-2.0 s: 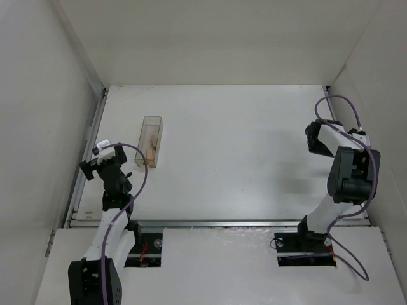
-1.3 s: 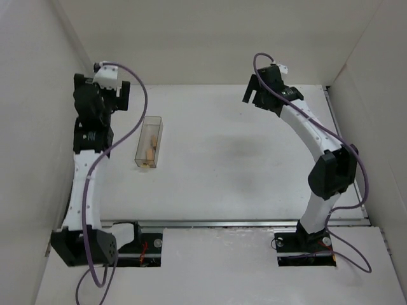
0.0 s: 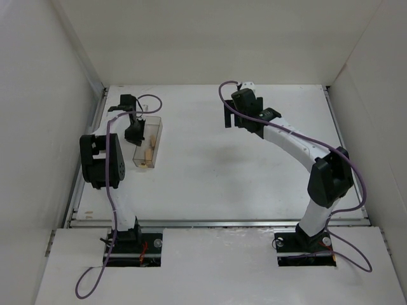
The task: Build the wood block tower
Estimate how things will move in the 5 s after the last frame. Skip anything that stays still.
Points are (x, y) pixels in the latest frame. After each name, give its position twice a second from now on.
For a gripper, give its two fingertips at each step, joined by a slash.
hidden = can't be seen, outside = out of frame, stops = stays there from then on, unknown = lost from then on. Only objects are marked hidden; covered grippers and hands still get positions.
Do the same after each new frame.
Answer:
clear plastic box: (148, 142) (124, 123) (132, 139) (135, 139) (138, 139) (136, 137) (141, 134) (145, 133) (134, 139) (128, 138) (127, 138)
short thick wood block: (153, 141) hidden hidden (135, 139) (139, 140) (139, 137) (155, 139) (160, 139) stops
long flat wood block: (148, 156) hidden hidden (134, 151) (136, 152) (137, 149) (151, 151) (158, 151) stops
robot's left gripper: (140, 145)/(140, 145) (115, 126)/(116, 126) (121, 132)/(135, 140) (122, 125)/(143, 131) (127, 136)/(145, 137) (131, 134)/(143, 135) (138, 128)/(149, 134) (141, 127)/(152, 131) (127, 139)/(138, 139) (120, 143)/(126, 140) (112, 135)/(124, 133)
robot's right gripper: (230, 120)/(252, 118) (232, 123)/(254, 121) (231, 125)/(252, 122) (229, 127)/(250, 124) (229, 129)/(250, 125) (229, 129)/(250, 125) (229, 132)/(250, 128) (228, 133)/(249, 128) (195, 124)/(214, 118) (164, 139)/(180, 131) (165, 137)/(182, 134)

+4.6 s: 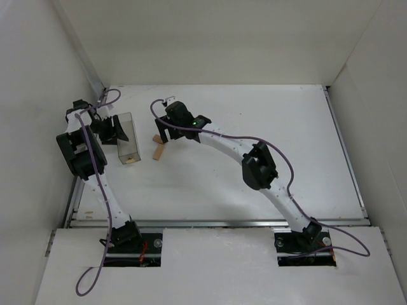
short thick wood block: (160, 139) (160, 139) (160, 139) (160, 139) (164, 140) (177, 142) (203, 146) (201, 142) stops
long flat wood block: (158, 151) (158, 151) (158, 151) (158, 151) (158, 151) (158, 151) hidden (158, 151) (160, 151) (173, 145) (212, 129)
robot's left gripper: (121, 143)/(128, 140) (105, 123)/(120, 122) (155, 123)/(172, 129) (152, 134)/(171, 140) (158, 139)/(169, 142) (181, 142)/(190, 147) (193, 140)/(208, 152) (159, 141)/(178, 150) (159, 149)/(164, 151) (174, 137)/(178, 139) (218, 126)/(219, 130)
robot's right gripper: (162, 137)/(178, 131) (179, 133)/(196, 133) (226, 103)/(245, 109) (231, 114)/(250, 120) (232, 114)/(251, 120) (238, 113)/(257, 121) (253, 112)/(272, 122) (252, 113)/(271, 122) (251, 115)/(270, 124) (236, 121)/(254, 124) (229, 113)/(241, 114)

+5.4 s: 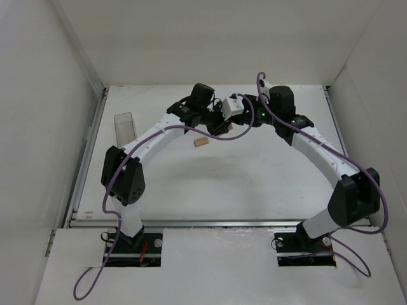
long flat wood block: (225, 129) (226, 128) hidden hidden (234, 138) (232, 146) stops
robot's left gripper: (227, 126)/(228, 131) (227, 126)/(229, 130) (228, 126)/(230, 130) (223, 118)/(232, 135) (184, 123)/(199, 140) (172, 121)/(191, 134) (173, 122)/(190, 134) (183, 133)/(193, 145) (197, 138)/(203, 149) (202, 138)/(204, 142) (221, 131)/(222, 136)
robot's right gripper: (227, 118)/(237, 119) (226, 121)/(234, 122) (226, 123)/(233, 124) (227, 127)/(229, 127) (235, 136)/(238, 136) (232, 144)/(235, 144) (226, 145)/(239, 145) (233, 124)/(254, 124) (250, 121)/(270, 120) (252, 121)/(272, 120) (268, 112)/(289, 112)

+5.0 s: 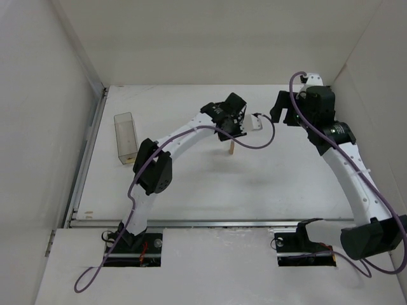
robot's left gripper: (226, 132)/(227, 137) (231, 138)/(232, 143) (235, 139)/(236, 145) (236, 140)/(236, 146) (235, 139)/(235, 145) (235, 139)/(235, 144) (235, 139)/(236, 145) (236, 140)/(236, 145) (235, 139)/(236, 146) (236, 137)/(237, 148) (164, 62)/(190, 70)
robot's right gripper: (271, 111)/(292, 112) (277, 111)/(299, 113) (277, 111)/(299, 113) (277, 111)/(299, 113) (277, 113)/(300, 115) (277, 113)/(300, 114) (277, 113)/(300, 114) (277, 114)/(300, 115) (277, 114)/(300, 115) (277, 114)/(301, 115) (300, 107)/(326, 116)

